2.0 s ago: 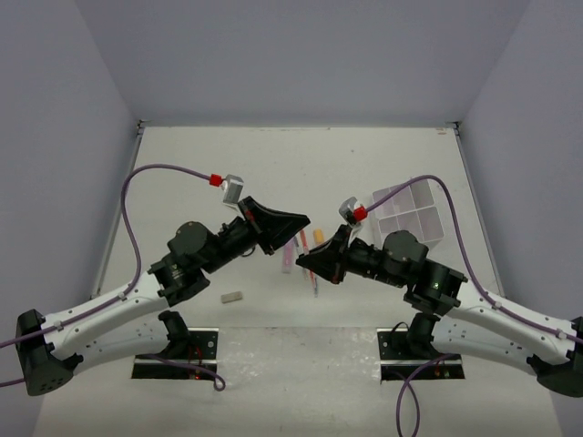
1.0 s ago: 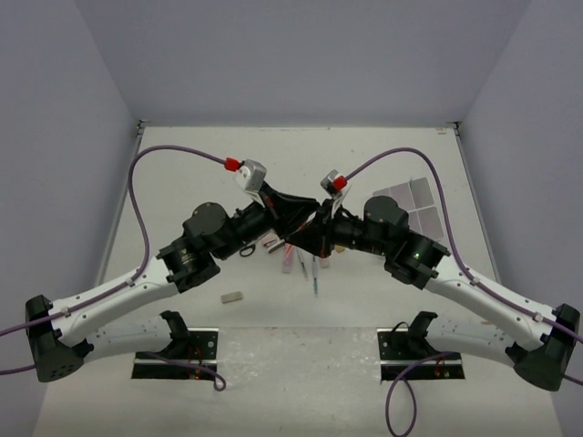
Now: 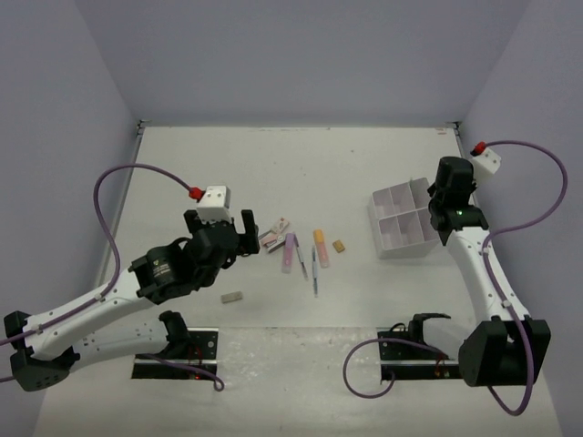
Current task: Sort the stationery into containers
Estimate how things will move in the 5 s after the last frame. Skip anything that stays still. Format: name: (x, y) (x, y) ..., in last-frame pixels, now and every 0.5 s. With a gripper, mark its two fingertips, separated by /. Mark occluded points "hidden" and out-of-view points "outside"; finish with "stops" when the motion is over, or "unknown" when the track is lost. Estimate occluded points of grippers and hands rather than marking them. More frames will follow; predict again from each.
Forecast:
blue pen: (315, 271) (315, 271) (315, 271) (315, 271) (315, 271) (315, 271) (315, 271) (319, 263) (360, 212) (427, 181) (421, 187)
robot's left gripper: (220, 226)/(256, 227) (221, 228)/(257, 230) (220, 229)/(256, 231) (202, 233)/(240, 235) (206, 235)/(243, 240) (207, 236)/(243, 240) (209, 236)/(246, 241) (209, 235)/(246, 240) (209, 235)/(246, 240) (213, 237)/(249, 244) (215, 237)/(250, 244)
robot's right gripper: (447, 184)/(448, 185) (436, 180)/(440, 182) (413, 176)/(431, 186) (330, 197)/(347, 197) (308, 246)/(313, 245) (309, 248)/(314, 248) (312, 251)/(317, 251) (313, 250)/(314, 250) (400, 171)/(401, 171) (452, 153)/(453, 154) (445, 161)/(446, 161)

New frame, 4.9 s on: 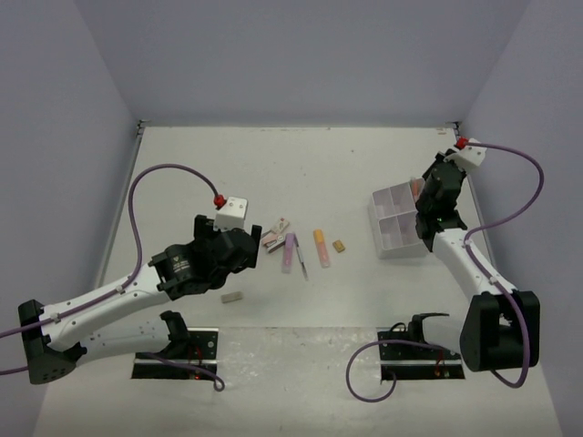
clear black pen: (301, 257) (301, 257) (301, 257) (301, 257) (301, 257) (301, 257) (301, 257) (298, 257) (301, 256) (316, 247) (422, 174)
robot's left gripper: (214, 237)/(250, 244) (215, 237)/(251, 244) (215, 237)/(251, 244) (204, 238)/(241, 242) (189, 237)/(226, 235) (190, 236)/(228, 236) (191, 236)/(229, 236) (192, 236)/(230, 236) (193, 236)/(230, 236) (193, 236)/(231, 236) (197, 234)/(235, 236)
robot's right gripper: (447, 158)/(448, 159) (443, 161)/(444, 161) (431, 165)/(440, 168) (348, 168)/(362, 169) (297, 250)/(303, 248) (289, 245)/(295, 243) (294, 243)/(299, 242) (298, 240)/(303, 239) (297, 241)/(299, 241) (307, 226)/(309, 226) (443, 151)/(445, 152)

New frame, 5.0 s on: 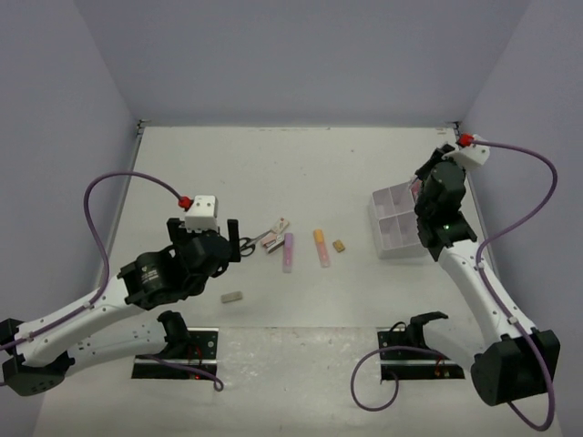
clear black pen: (422, 174) (419, 181) hidden hidden hidden (419, 193) (419, 193) (419, 193) (419, 193) hidden hidden
robot's right gripper: (438, 152)/(440, 153) (448, 161)/(450, 162) (440, 172)/(442, 173) (422, 176)/(433, 182) (400, 160)/(421, 169) (328, 212)/(352, 212) (311, 229)/(331, 226) (313, 233)/(325, 230) (315, 234)/(320, 233) (408, 154)/(415, 156) (420, 154)/(427, 157)

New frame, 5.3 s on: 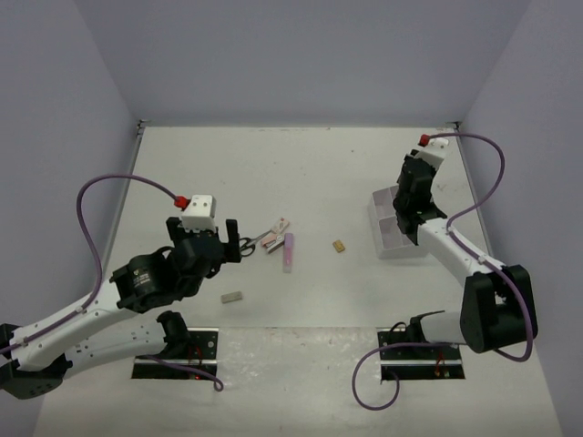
purple highlighter: (288, 252) (288, 252) (288, 252) (288, 252) (288, 252) (291, 250) (297, 245) (322, 218) hidden hidden hidden
robot's right gripper: (416, 164)/(422, 166) (409, 170)/(420, 174) (371, 167)/(391, 171) (294, 227)/(311, 225) (282, 242)/(297, 240) (284, 245)/(296, 243) (297, 234)/(305, 233) (309, 222)/(315, 221) (401, 158)/(409, 159) (397, 170)/(405, 169) (395, 178)/(402, 177)

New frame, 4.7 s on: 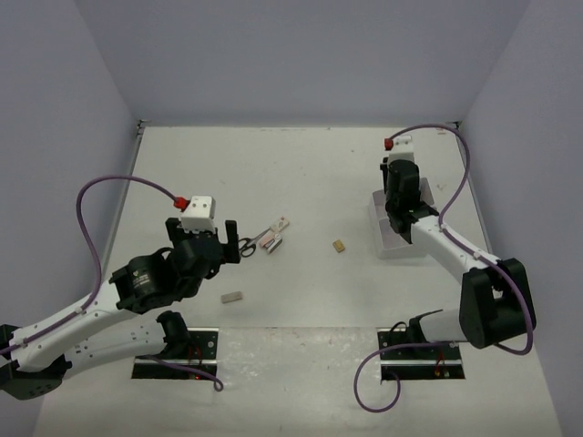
small tan eraser: (339, 246) (339, 246) (339, 246) (339, 246) (339, 246) (339, 246) (339, 246) (340, 247) (364, 219) (384, 202) (381, 214)
robot's left gripper: (199, 233)/(236, 235) (200, 234)/(237, 236) (201, 234)/(238, 236) (203, 234)/(240, 238) (225, 238)/(261, 243) (229, 235)/(264, 240) (222, 238)/(256, 247) stops
robot's right gripper: (396, 173)/(404, 172) (395, 181)/(403, 180) (390, 181)/(412, 181) (350, 183)/(384, 182) (337, 224)/(361, 222) (341, 241)/(358, 240) (333, 243)/(347, 240) (336, 244)/(341, 243) (350, 213)/(356, 212) (383, 195)/(389, 195) (376, 200)/(393, 197)

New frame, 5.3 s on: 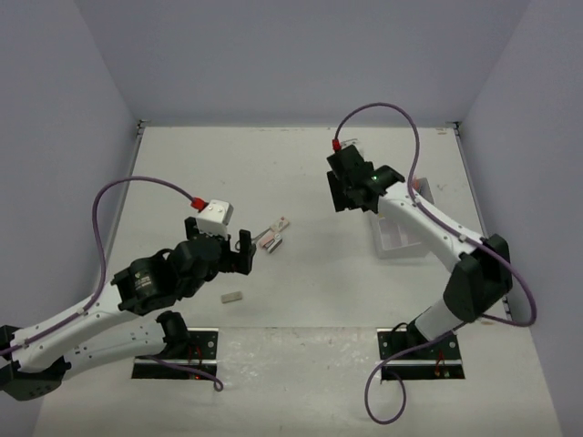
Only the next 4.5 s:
white and pink eraser: (280, 224) hidden (280, 224) (280, 224) (280, 226) (306, 230) (327, 231) (332, 234) (334, 238) hidden
robot's left gripper: (221, 238)/(255, 248) (246, 238)/(277, 250) (258, 225)/(288, 237) (266, 212)/(290, 224) (277, 226)/(285, 230) (281, 231)/(286, 234) (322, 227)/(327, 232) (332, 235)/(336, 241) (332, 237)/(336, 243) (308, 222)/(331, 243)
robot's right gripper: (346, 203)/(368, 198) (355, 224)/(380, 219) (352, 223)/(377, 218) (354, 220)/(378, 216) (348, 223)/(368, 218) (348, 223)/(367, 218) (347, 223)/(363, 220) (336, 227)/(351, 226) (331, 234)/(335, 233) (369, 218)/(372, 218)

